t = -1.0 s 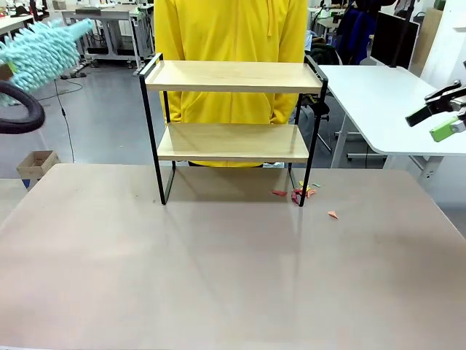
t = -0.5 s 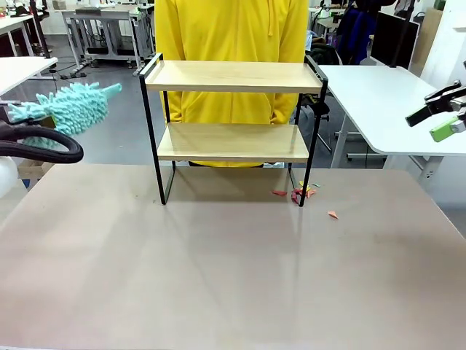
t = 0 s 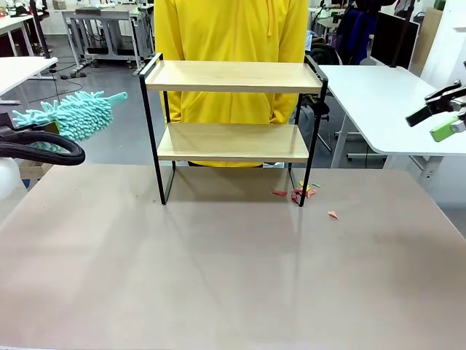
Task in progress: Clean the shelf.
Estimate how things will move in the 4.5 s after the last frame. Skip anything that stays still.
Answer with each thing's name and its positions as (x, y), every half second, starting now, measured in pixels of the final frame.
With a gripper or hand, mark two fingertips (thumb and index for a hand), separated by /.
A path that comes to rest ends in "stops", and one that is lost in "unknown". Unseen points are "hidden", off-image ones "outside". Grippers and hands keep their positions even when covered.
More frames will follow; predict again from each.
turquoise microfiber duster: (70, 120) (71, 121) (72, 120) (72, 120) (75, 122) (80, 124) (84, 124) (88, 121) (84, 121) (67, 126)
human hand: outside (133, 154)/(141, 160) (109, 106)/(121, 118) (106, 96)/(117, 110) (110, 97)/(119, 109) (114, 98)/(123, 110) (117, 98)/(126, 110) (122, 97)/(130, 110) (121, 101)/(127, 113) (103, 104)/(104, 112)
robot's left gripper: (58, 124)/(53, 125) (60, 125)/(54, 125) (60, 125)/(54, 125) (67, 125)/(43, 127) (62, 116)/(32, 119) outside outside outside stops

